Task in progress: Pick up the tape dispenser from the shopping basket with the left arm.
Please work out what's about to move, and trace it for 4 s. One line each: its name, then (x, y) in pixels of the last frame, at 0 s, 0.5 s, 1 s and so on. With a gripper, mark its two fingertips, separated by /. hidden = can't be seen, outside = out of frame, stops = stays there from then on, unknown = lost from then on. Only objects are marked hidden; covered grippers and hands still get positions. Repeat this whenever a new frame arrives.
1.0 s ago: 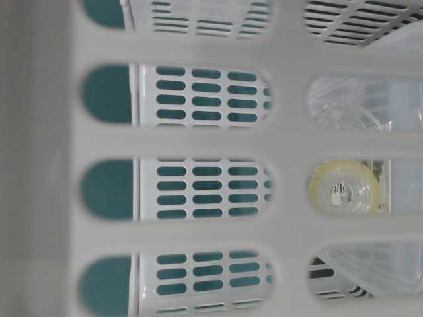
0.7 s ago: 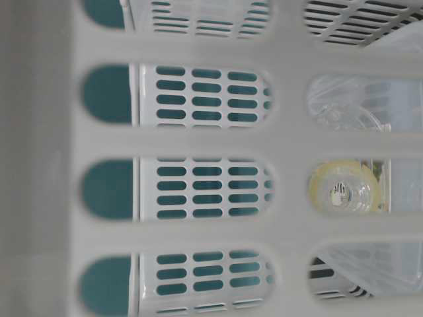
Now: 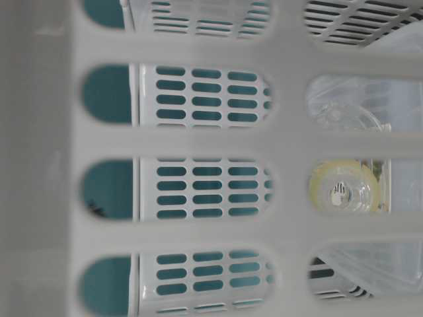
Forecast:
clear tape dispenser with yellow tape: (346, 168) (346, 168) (347, 168) (240, 168) hidden hidden (65, 170) stops
black robot gripper: (93, 202)/(102, 210) (189, 179)/(196, 188) (371, 174)/(381, 197) (255, 172)/(266, 186) outside outside outside outside outside

